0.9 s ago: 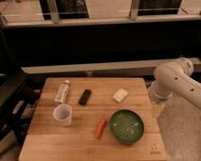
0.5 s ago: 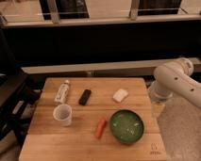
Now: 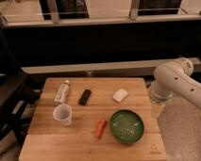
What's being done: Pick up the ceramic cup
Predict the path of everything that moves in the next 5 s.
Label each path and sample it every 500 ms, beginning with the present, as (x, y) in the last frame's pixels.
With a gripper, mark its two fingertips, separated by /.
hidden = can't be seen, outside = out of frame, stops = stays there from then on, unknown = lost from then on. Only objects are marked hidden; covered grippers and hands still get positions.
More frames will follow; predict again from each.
robot's right gripper: (156, 116)/(150, 93) (156, 115)/(150, 93) (156, 116)/(150, 93) (156, 116)/(150, 93) (151, 115)/(143, 92) (148, 114)/(138, 91) (138, 112)/(125, 90) (127, 107)/(111, 88) (118, 105)/(99, 88) (108, 104)/(87, 90) (102, 103)/(80, 91)

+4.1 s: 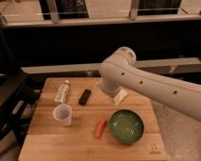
robot's right gripper: (117, 105)/(97, 88) (108, 104)/(87, 90) (100, 103)/(77, 92) (95, 103)/(72, 95) (92, 105)/(68, 97) (89, 107)/(66, 101) (88, 110)/(65, 104) (85, 111)/(61, 109) (88, 112)/(65, 110) stops

